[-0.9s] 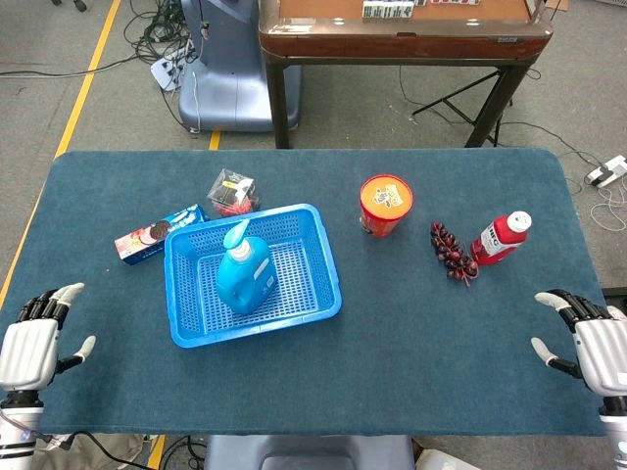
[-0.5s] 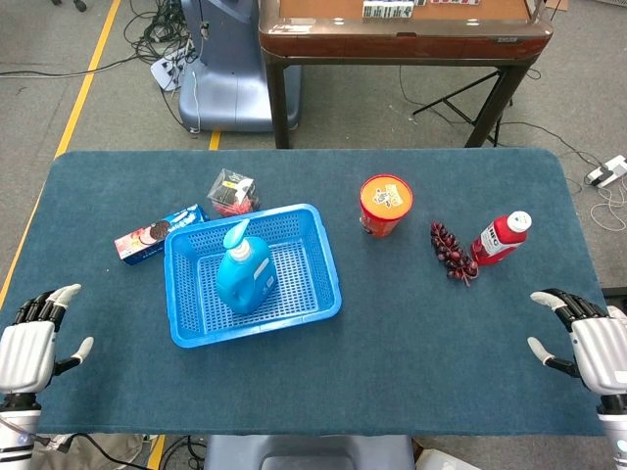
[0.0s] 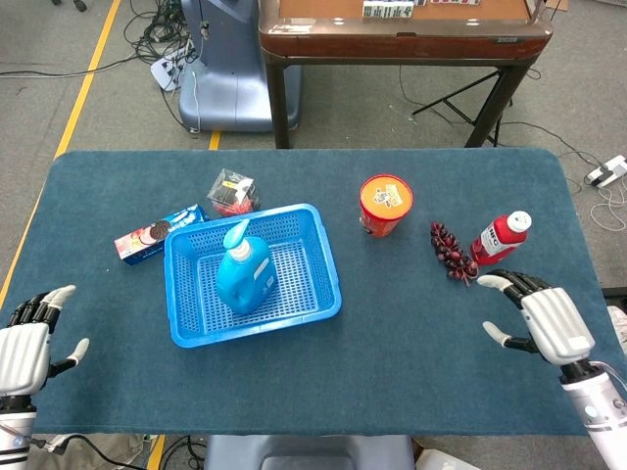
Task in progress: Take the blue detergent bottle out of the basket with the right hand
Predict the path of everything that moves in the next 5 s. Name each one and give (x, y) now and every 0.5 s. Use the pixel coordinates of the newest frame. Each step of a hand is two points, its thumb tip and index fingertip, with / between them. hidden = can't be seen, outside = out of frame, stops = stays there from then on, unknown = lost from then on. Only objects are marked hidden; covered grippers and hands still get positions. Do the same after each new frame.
blue detergent bottle: (246, 271) (246, 271) (246, 271) (245, 271) (249, 281) (244, 275) (273, 250) (347, 247) (399, 288) (416, 309) (389, 288)
left robot hand: (87, 340)/(74, 287) (80, 342)/(66, 289) (71, 344)/(55, 291) (65, 347)/(47, 294) (62, 350)/(44, 297) (60, 350)/(41, 299) (62, 348)/(45, 297) (70, 346)/(54, 294) (74, 346)/(60, 294) (79, 346)/(65, 294) (80, 345)/(66, 293)
right robot hand: (484, 323)/(478, 280) (387, 295)/(368, 250) (323, 281)/(300, 233) (274, 278)/(250, 231) (268, 289)/(247, 247) (258, 287)/(243, 248) (284, 267)/(274, 221) (357, 266)/(350, 216) (409, 305)/(408, 258) (427, 323)/(427, 277) (435, 310)/(427, 252)

